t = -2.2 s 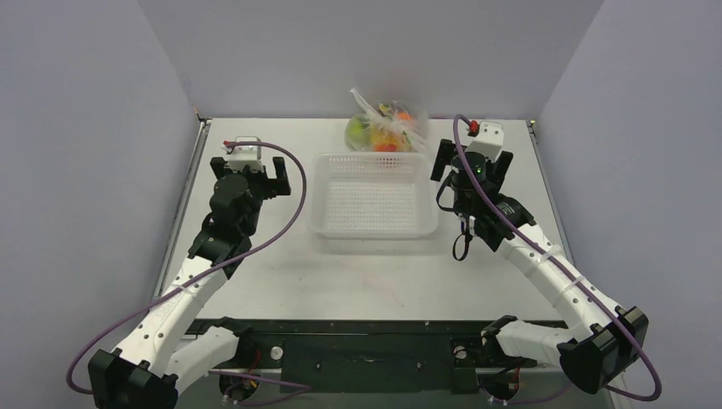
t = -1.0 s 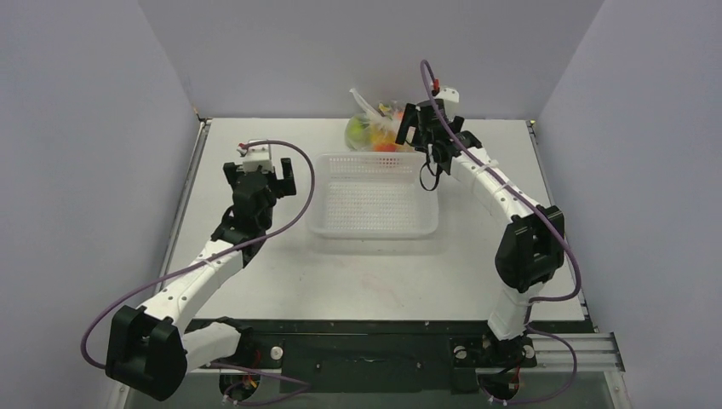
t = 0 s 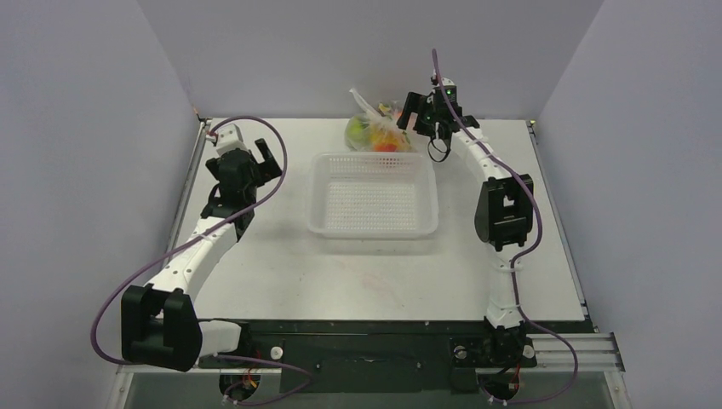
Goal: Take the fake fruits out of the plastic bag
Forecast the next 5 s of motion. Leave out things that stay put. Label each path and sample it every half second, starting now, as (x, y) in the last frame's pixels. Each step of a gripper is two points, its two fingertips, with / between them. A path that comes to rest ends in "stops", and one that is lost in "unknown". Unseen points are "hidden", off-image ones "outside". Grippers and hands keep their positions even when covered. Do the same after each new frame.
clear plastic bag of fake fruits: (386, 128) (385, 128) (404, 136) (452, 163) (467, 191) (465, 214) (452, 237) (446, 253) stops
robot's left gripper: (240, 170)/(270, 158) (241, 166)/(271, 155) (243, 166)/(274, 155) (267, 164)/(298, 162) (310, 173)/(339, 184) (331, 183)/(357, 198) (372, 212)/(390, 229) (423, 215)/(439, 233) (437, 228)/(448, 238) (448, 234)/(448, 234) (446, 225)/(446, 225)
robot's right gripper: (399, 122)/(423, 130) (396, 127)/(409, 131) (435, 135)/(435, 135) (476, 176)/(476, 176) (474, 202)/(474, 202) (445, 242)/(445, 242) (412, 265)/(422, 267) (452, 247)/(468, 256) (450, 253)/(467, 262) (444, 250)/(464, 259) (456, 254)/(456, 254)

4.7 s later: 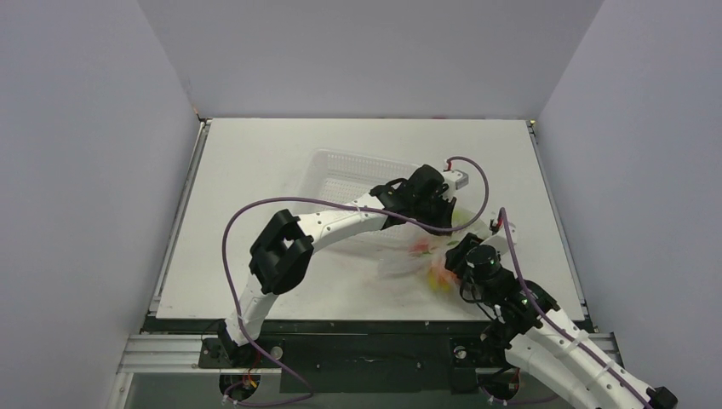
clear plastic bag of fake fruits: (446, 252) (450, 245) (443, 228) (442, 234) (439, 239) (439, 240) (439, 241) (446, 248) (455, 255) stops
robot's left gripper: (451, 233)/(451, 233) (436, 211)/(436, 211) (436, 202)/(436, 202) (444, 211)/(444, 211) (433, 199)/(433, 199) (427, 192)/(427, 192) (433, 198)/(433, 198) (433, 201)/(433, 201) (428, 197)/(428, 197) (414, 195)/(420, 196) (440, 200)/(450, 207)
robot's right gripper: (449, 253)/(459, 258) (461, 250)/(461, 250) (452, 248)/(463, 253) (437, 241)/(451, 245) (460, 243)/(460, 243) (460, 247)/(468, 252) (442, 234)/(467, 241) (459, 236)/(460, 236) (487, 242)/(487, 242) (478, 242)/(478, 242) (475, 243)/(475, 243)

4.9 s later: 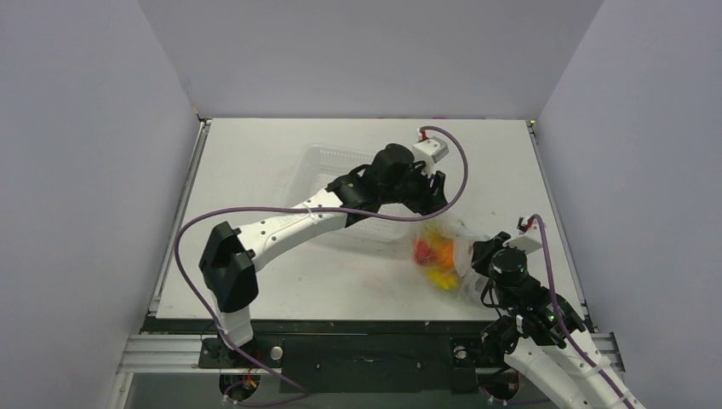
robot's left gripper: (435, 197)/(446, 204) (442, 217)/(448, 222) (438, 198)/(438, 198) (439, 193)/(439, 193) (440, 196)/(440, 196) (433, 198)/(433, 198) (429, 195)/(433, 196) (454, 203)/(464, 213) (454, 207)/(470, 231) (457, 221)/(475, 253) (454, 221)/(465, 235)
robot's right gripper: (475, 243)/(475, 243) (474, 243)/(474, 243) (485, 243)/(485, 243) (476, 228)/(499, 240) (452, 225)/(477, 232) (499, 225)/(499, 225) (505, 230)/(505, 230) (503, 230)/(503, 230) stops

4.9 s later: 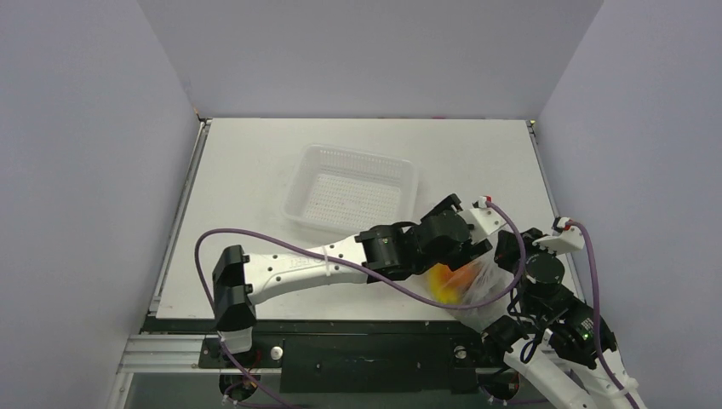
clear plastic bag of fake fruits: (460, 264) (455, 268) (449, 271) (458, 262) (470, 249) (458, 236) (442, 229) (439, 229) (436, 230) (437, 231) (448, 238)
robot's left gripper: (451, 219)/(467, 242) (479, 195)/(479, 195) (430, 205)/(430, 205) (357, 217)/(357, 217) (433, 228)/(433, 228) (488, 195)/(488, 195) (481, 245)/(481, 245) (473, 233)/(475, 234) (442, 195)/(463, 205) (456, 200)/(475, 208) (454, 202)/(474, 211)
robot's right gripper: (500, 230)/(500, 230) (510, 229)/(510, 229) (518, 220)/(518, 220) (429, 211)/(429, 211) (483, 166)/(483, 166) (482, 133)/(482, 133) (474, 145)/(496, 159) (491, 190)/(512, 204) (472, 213)/(491, 224) (468, 212)/(489, 223) (469, 229)/(469, 229)

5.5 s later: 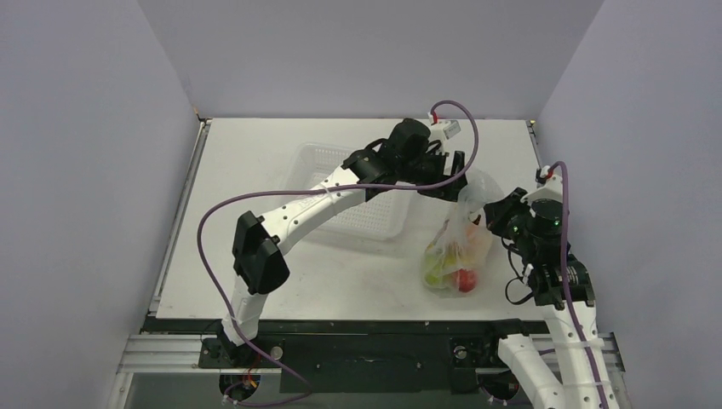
clear plastic bag of fake fruits: (459, 244) (466, 245) (466, 245) (466, 245) (466, 245) (467, 236) (470, 227) stops
robot's left gripper: (453, 196)/(472, 200) (451, 194)/(472, 201) (474, 180)/(496, 204) (478, 194)/(496, 221) (476, 188)/(493, 211) (420, 188)/(420, 188) (419, 191)/(419, 191) (433, 260)/(437, 262) (387, 183)/(399, 188) (413, 190)/(423, 192) (430, 185)/(438, 185)
robot's right gripper: (485, 206)/(485, 206) (483, 207)/(483, 207) (483, 207)/(483, 207) (484, 208)/(484, 208) (484, 208)/(484, 208) (495, 184)/(495, 184) (487, 179)/(487, 179) (488, 183)/(488, 183) (480, 179)/(501, 190) (475, 180)/(504, 188) (437, 185)/(464, 183)

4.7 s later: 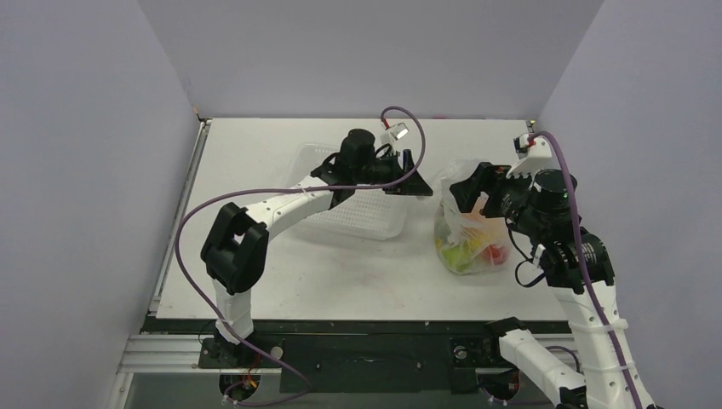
clear plastic bag of fake fruits: (472, 223) (472, 223) (482, 214) (493, 212) (486, 215) (483, 217) stops
robot's left gripper: (422, 192)/(431, 192) (436, 189)/(438, 189) (463, 143)/(463, 143) (475, 125)/(475, 125) (419, 138)/(419, 138) (418, 133)/(418, 133) (409, 142)/(416, 137) (372, 151)/(381, 147) (416, 200)/(422, 194) (439, 206)/(442, 199) (450, 200)/(457, 189)
robot's right gripper: (453, 185)/(480, 186) (435, 187)/(454, 186) (539, 179)/(539, 179) (557, 147)/(557, 147) (418, 287)/(419, 287) (416, 280)/(432, 276) (453, 223)/(477, 226) (443, 215)/(470, 212) (449, 248)/(453, 247) (465, 257)/(465, 257) (468, 258)/(468, 258)

